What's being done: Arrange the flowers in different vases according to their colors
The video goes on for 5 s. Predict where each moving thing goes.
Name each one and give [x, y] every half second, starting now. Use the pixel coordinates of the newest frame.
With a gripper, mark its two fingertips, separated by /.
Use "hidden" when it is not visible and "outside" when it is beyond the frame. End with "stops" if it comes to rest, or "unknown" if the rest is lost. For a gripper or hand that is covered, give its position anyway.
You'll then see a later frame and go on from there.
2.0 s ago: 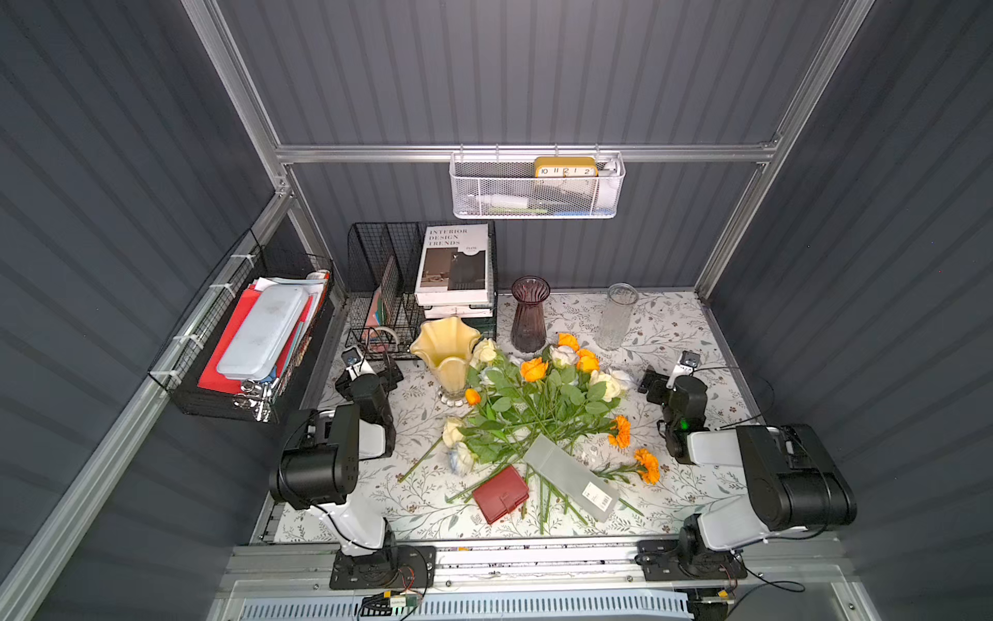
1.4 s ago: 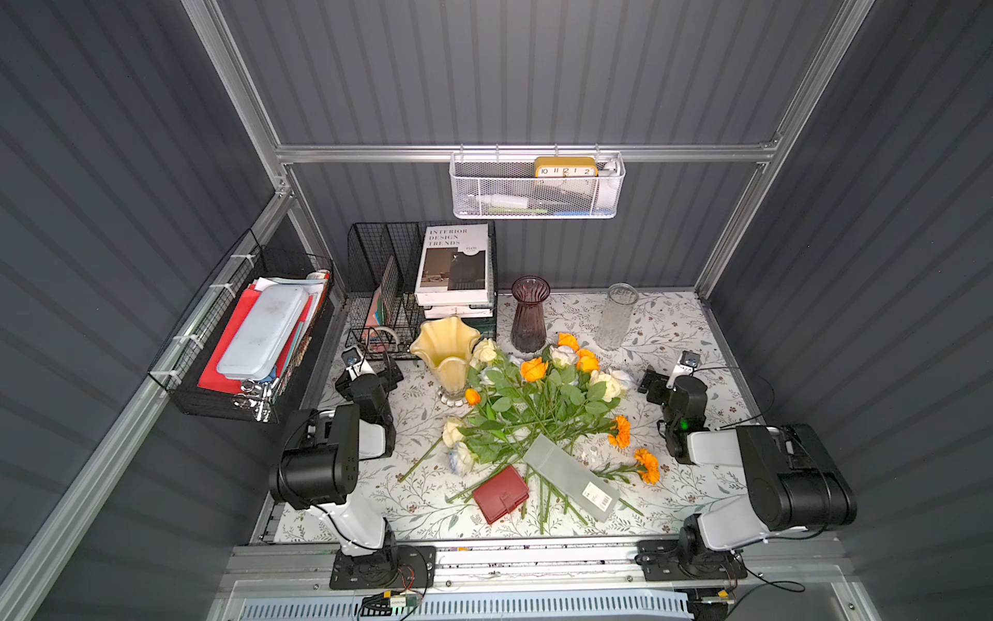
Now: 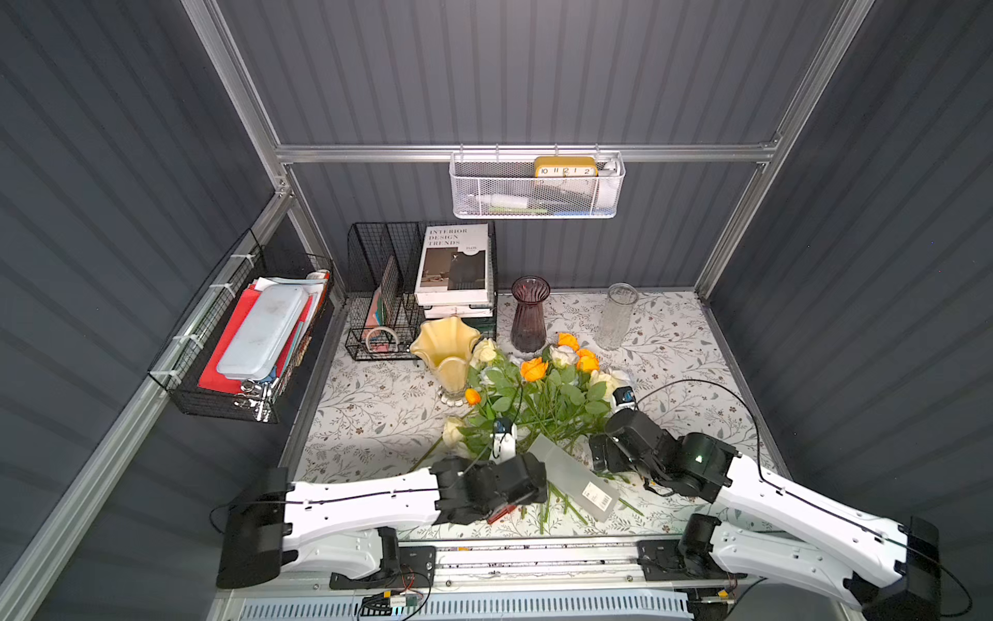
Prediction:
red wallet: [500, 494] [500, 494] [500, 492] [487, 478] [406, 432] [349, 399] [389, 402] [405, 382] [313, 306] [334, 301] [363, 300]
flat gray case: [571, 477] [571, 477] [571, 477] [571, 477] [571, 477] [573, 480] [576, 481] [586, 466] [647, 393] [696, 393] [703, 389]
robot's left gripper: [501, 470]/[544, 472] [487, 506]/[530, 503] [480, 502]/[511, 499] [495, 500]/[507, 499] [468, 449]/[478, 445] [359, 417]/[365, 410] [389, 427]/[399, 420] [401, 412]/[412, 404] [322, 343]/[330, 334] [335, 330]/[344, 323] [342, 319]/[370, 301]
robot's right gripper: [590, 443]/[630, 434] [583, 455]/[622, 449] [574, 455]/[612, 449] [570, 456]/[606, 449] [565, 466]/[599, 451] [547, 488]/[575, 457] [550, 487]/[574, 456] [558, 457]/[577, 437] [631, 368]/[662, 366] [692, 368]/[721, 376] [686, 358]/[724, 371]

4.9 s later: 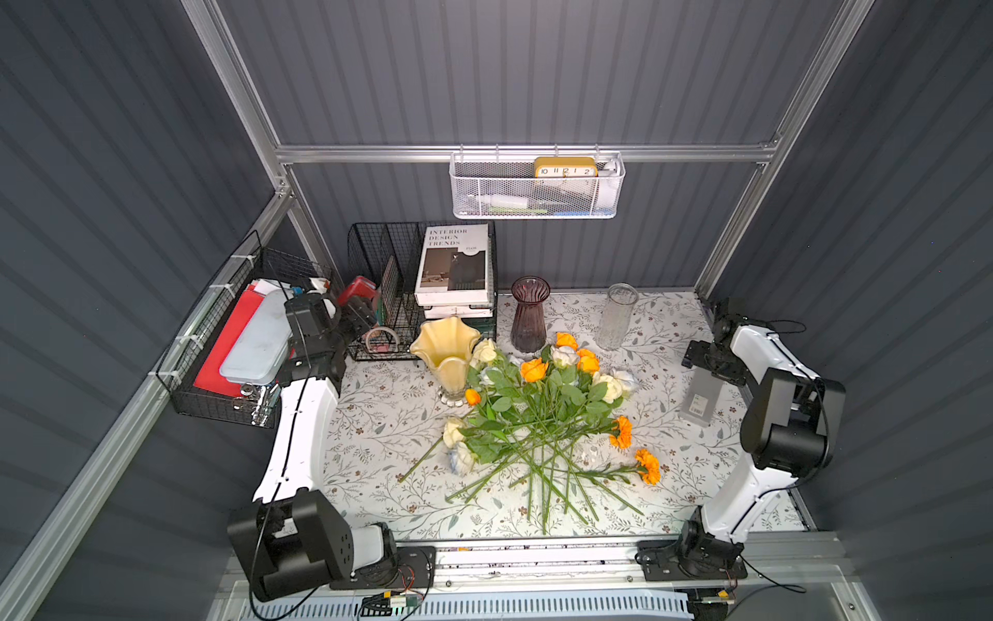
red wallet: [358, 295] [374, 315] [388, 332] stops
white rose: [514, 407] [514, 407] [514, 407] [514, 407] [514, 407] [514, 407] [515, 403] [518, 397] [523, 390] stops
robot's left gripper: [341, 322]/[364, 307] [331, 317]/[365, 297] [341, 315]/[380, 298] [462, 355]/[499, 355] [455, 363]/[493, 354] [452, 362]/[490, 352] [445, 362]/[484, 351] [442, 366]/[482, 355] stops
robot's right gripper: [689, 366]/[726, 378] [664, 337]/[703, 348] [603, 372]/[639, 374] [555, 429]/[582, 419] [529, 415]/[543, 408] [527, 413]/[531, 411] [528, 408]/[529, 408] [538, 384]/[539, 383] [543, 385]/[544, 385] [534, 396]/[542, 392] [536, 401]/[544, 397]

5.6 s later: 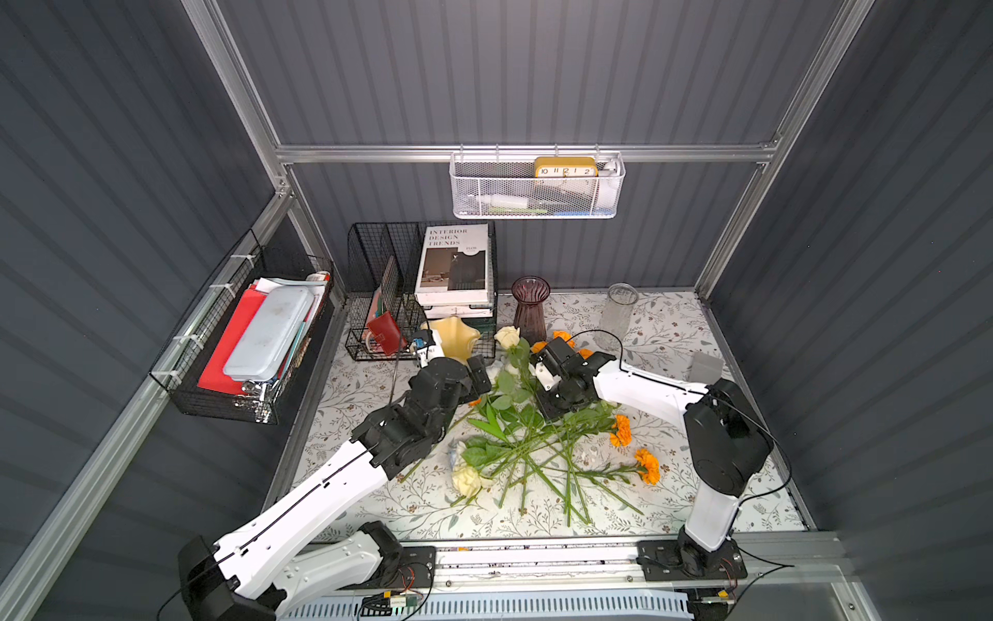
white rose: [534, 393] [535, 377] [611, 252] [648, 190] [649, 193] [642, 212] [625, 252] [602, 261] [592, 257] stops
robot's right gripper: [542, 410]/[543, 410] [546, 398]/[547, 398] [599, 312]/[600, 312] [640, 218]/[641, 217] [666, 195]/[668, 196] [644, 220]/[646, 220] [620, 247]/[650, 245] [614, 268]/[655, 265] [556, 378]/[575, 380] [529, 404]/[543, 409] [525, 408]/[534, 412]

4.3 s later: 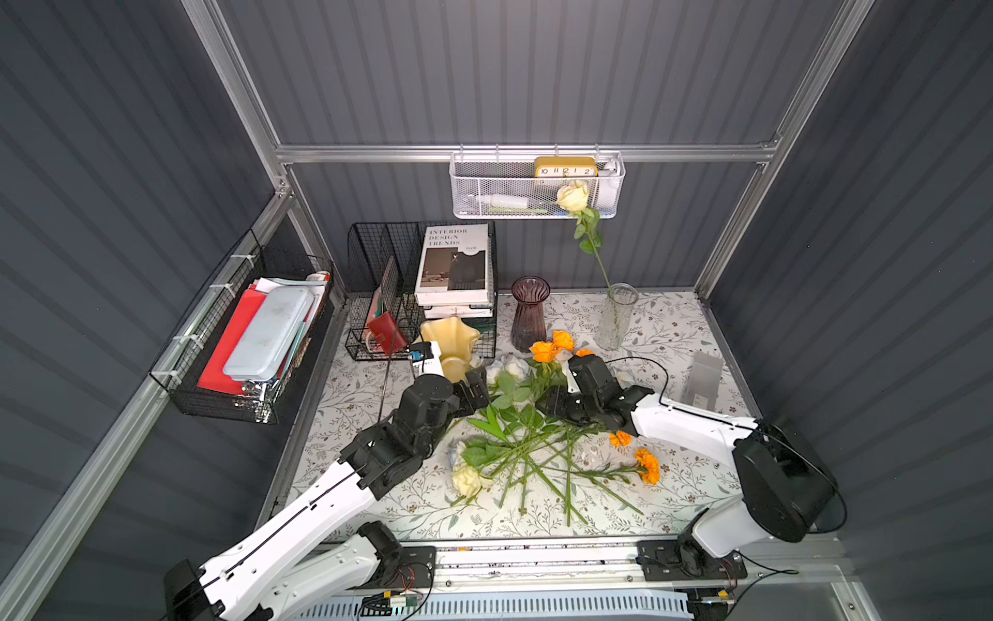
yellow rose: [540, 411] [537, 412] [534, 413] [534, 413] [534, 413] [530, 407] [541, 377] [546, 331] [519, 268] [492, 258] [469, 287]
robot's left gripper: [441, 377]/[482, 369] [440, 380]/[480, 371] [437, 381]/[477, 373] [433, 381]/[474, 373] [431, 382]/[472, 374] [430, 383]/[471, 374] [429, 383]/[470, 374] [431, 383]/[472, 374] [420, 377]/[461, 365] [388, 381]/[430, 360] [385, 384]/[427, 363]
robot's right gripper: [537, 405]/[552, 410] [526, 405]/[536, 410] [526, 409]/[529, 410] [525, 408]/[532, 410] [518, 415]/[527, 417] [522, 414]/[523, 415] [537, 381]/[538, 381] [538, 346]/[540, 346] [512, 294]/[513, 294] [468, 255]/[470, 254] [440, 309]/[462, 298]

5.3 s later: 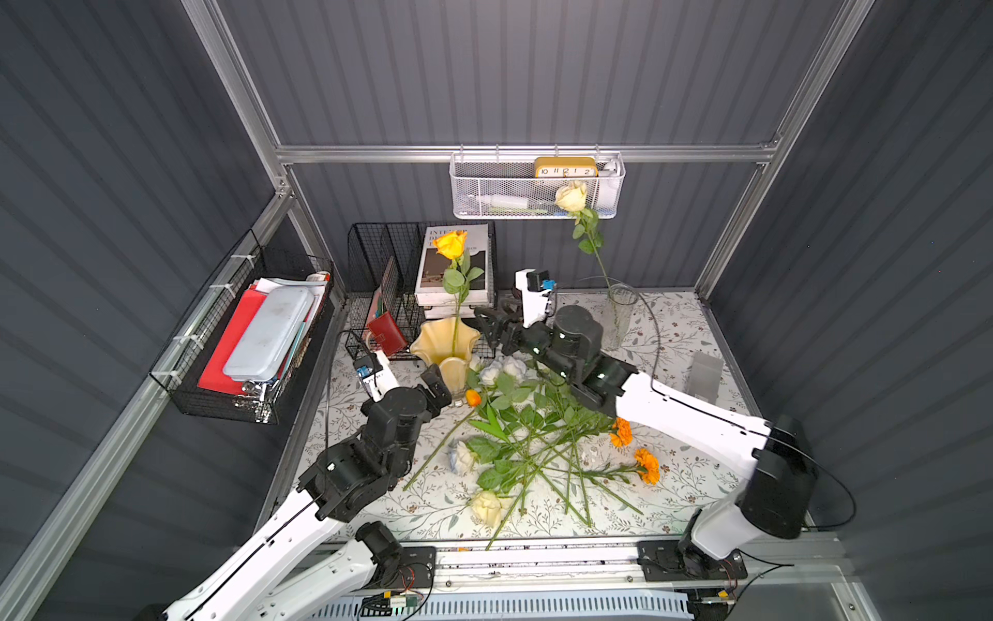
yellow rose: [543, 399] [543, 399] [543, 399] [543, 399] [541, 392] [542, 367] [544, 316] [544, 253] [530, 211] [495, 221] [490, 290]
robot's left gripper: [392, 385]/[433, 366] [429, 389]/[469, 379] [429, 388]/[469, 377] [428, 388]/[468, 378] [425, 388]/[465, 378] [425, 389]/[465, 378] [425, 389]/[465, 378] [425, 389]/[466, 378] [402, 399]/[443, 381] [396, 403]/[436, 383] [395, 403]/[435, 383]
robot's right gripper: [474, 312]/[497, 300] [524, 390]/[541, 392] [528, 397]/[542, 400] [528, 400]/[539, 403] [532, 399]/[533, 399] [539, 371]/[540, 371] [537, 341]/[537, 341] [524, 302]/[525, 302] [512, 226]/[512, 226] [468, 237]/[469, 237] [466, 295]/[490, 283]

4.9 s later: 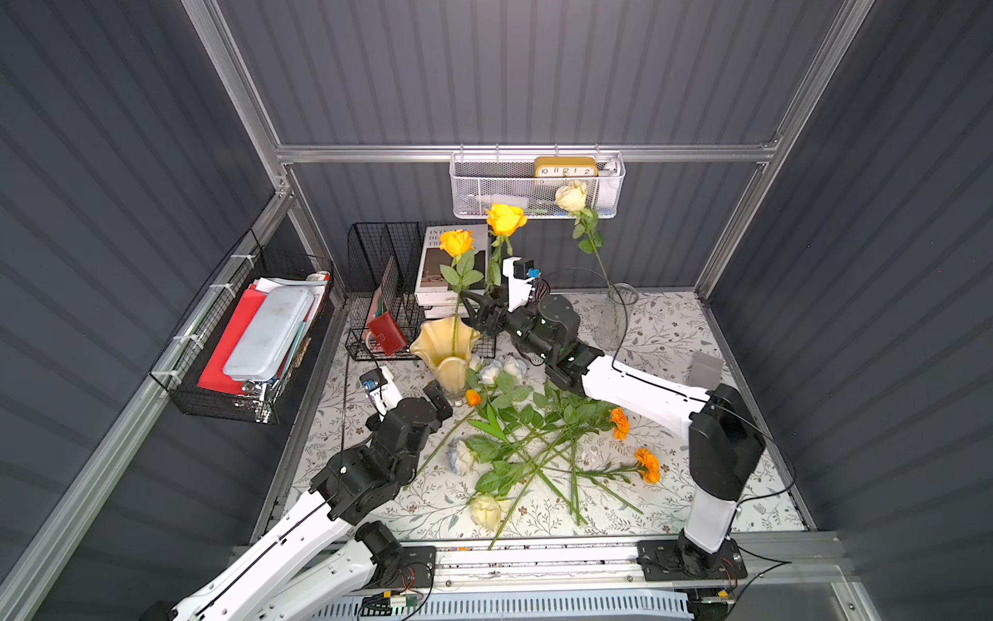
yellow rose: [484, 287] [531, 312] stops
white rose: [560, 427] [560, 427] [560, 427] [560, 427] [560, 427] [560, 427] [560, 427] [583, 402] [605, 378] [648, 323] [699, 241]
robot's left gripper: [394, 403]/[434, 383] [400, 399]/[439, 380] [408, 397]/[448, 380] [414, 395]/[454, 380] [421, 395]/[460, 382] [421, 395]/[460, 382] [420, 395]/[459, 382] [420, 395]/[459, 382] [423, 393]/[463, 381] [434, 389]/[473, 379] [440, 389]/[479, 381]
robot's right gripper: [460, 294]/[483, 283] [500, 322]/[525, 311] [514, 366]/[537, 360] [527, 390]/[550, 392] [560, 432]/[579, 443] [554, 432]/[566, 441] [554, 432]/[560, 436] [558, 422]/[559, 423] [588, 389]/[589, 389] [628, 329]/[630, 329] [662, 257]/[664, 257]

